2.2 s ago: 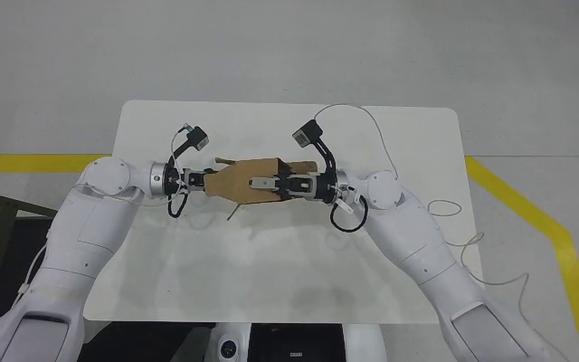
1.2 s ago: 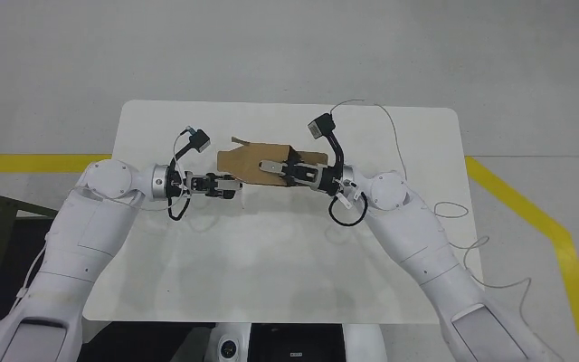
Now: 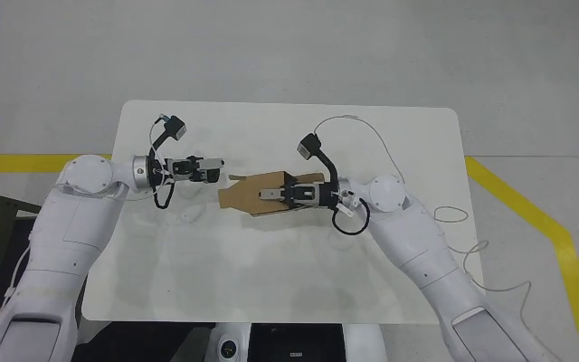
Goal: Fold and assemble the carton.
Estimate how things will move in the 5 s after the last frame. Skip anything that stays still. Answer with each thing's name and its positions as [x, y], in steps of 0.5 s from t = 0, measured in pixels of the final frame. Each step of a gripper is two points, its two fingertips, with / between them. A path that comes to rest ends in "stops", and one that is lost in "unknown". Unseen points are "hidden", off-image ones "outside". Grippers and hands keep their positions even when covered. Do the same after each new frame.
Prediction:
brown cardboard carton: [266, 193] [263, 186] [257, 187] [266, 182] [278, 175] [275, 175] [270, 176] [264, 178] stops
robot's left gripper: [219, 171]/[222, 162] [227, 181]/[232, 174] [231, 185]/[236, 180] [229, 183]/[233, 178] [224, 174]/[225, 169] [225, 179]/[231, 175] [228, 185]/[235, 180] [231, 186]/[237, 182] [235, 187]/[239, 184] [238, 190]/[241, 185] [239, 191]/[242, 186]
robot's right gripper: [259, 194]/[259, 194] [256, 187]/[256, 187] [248, 189]/[248, 189] [254, 183]/[254, 183] [271, 175]/[271, 175] [265, 174]/[265, 174] [256, 177]/[256, 177] [248, 179]/[248, 179] stops

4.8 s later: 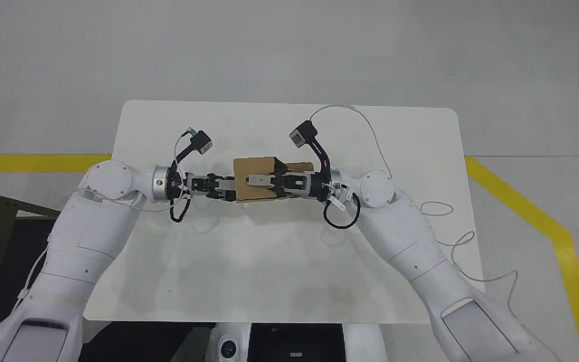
brown cardboard carton: [262, 179] [262, 180] [269, 185] [276, 191] [280, 194] stops
robot's left gripper: [238, 190]/[241, 185] [241, 192]/[244, 187] [231, 185]/[234, 179] [224, 172]/[231, 176] [222, 173]/[235, 182] [220, 156]/[234, 188] [220, 154]/[234, 190] [224, 146]/[243, 196] [246, 168]/[257, 224] [255, 168]/[267, 221] [263, 167]/[276, 217]
robot's right gripper: [247, 179]/[247, 179] [246, 180]/[246, 180] [255, 181]/[255, 181] [261, 189]/[261, 189] [263, 189]/[269, 199] [269, 181]/[277, 196] [277, 178]/[287, 191] [286, 178]/[296, 188] [302, 188]/[302, 188] [312, 205]/[312, 205] [303, 203]/[304, 203]

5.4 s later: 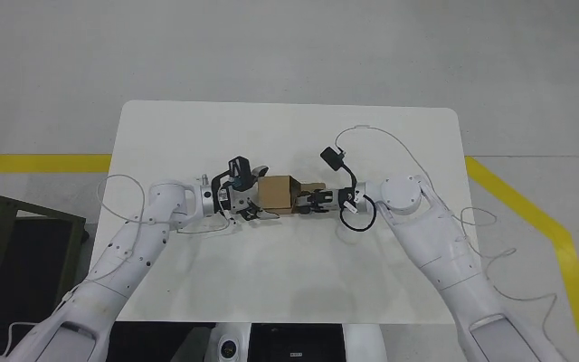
robot's right gripper: [294, 202]/[294, 202] [282, 205]/[283, 205] [289, 200]/[289, 200] [307, 195]/[307, 195] [295, 198]/[295, 198] [286, 202]/[286, 202] [293, 195]/[294, 195] [317, 192]/[325, 195] [323, 199]/[333, 203] [308, 201]/[318, 205] [292, 199]/[301, 202]

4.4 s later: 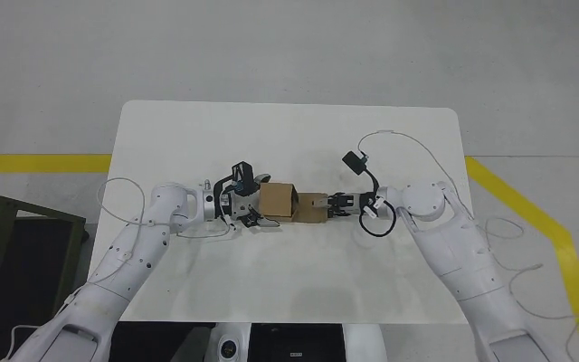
robot's right gripper: [312, 202]/[322, 207] [294, 200]/[303, 203] [288, 199]/[296, 203] [288, 201]/[293, 205] [290, 201]/[296, 205] [293, 203]/[299, 206] [290, 204]/[295, 206] [286, 200]/[293, 204] [292, 198]/[300, 202] [298, 207]/[298, 207] [290, 208]/[291, 208]

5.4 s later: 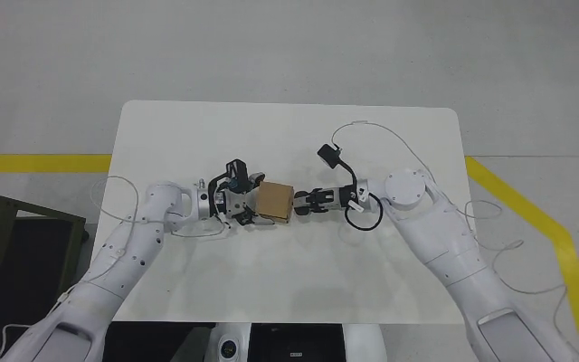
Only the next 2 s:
robot's left gripper: [264, 176]/[273, 225] [240, 155]/[255, 202] [192, 130]/[217, 168] [167, 109]/[196, 142] [155, 93]/[186, 124]
robot's right gripper: [291, 203]/[292, 204] [307, 174]/[311, 175] [333, 161]/[346, 143] [359, 142]/[388, 104] [367, 132]/[401, 92]

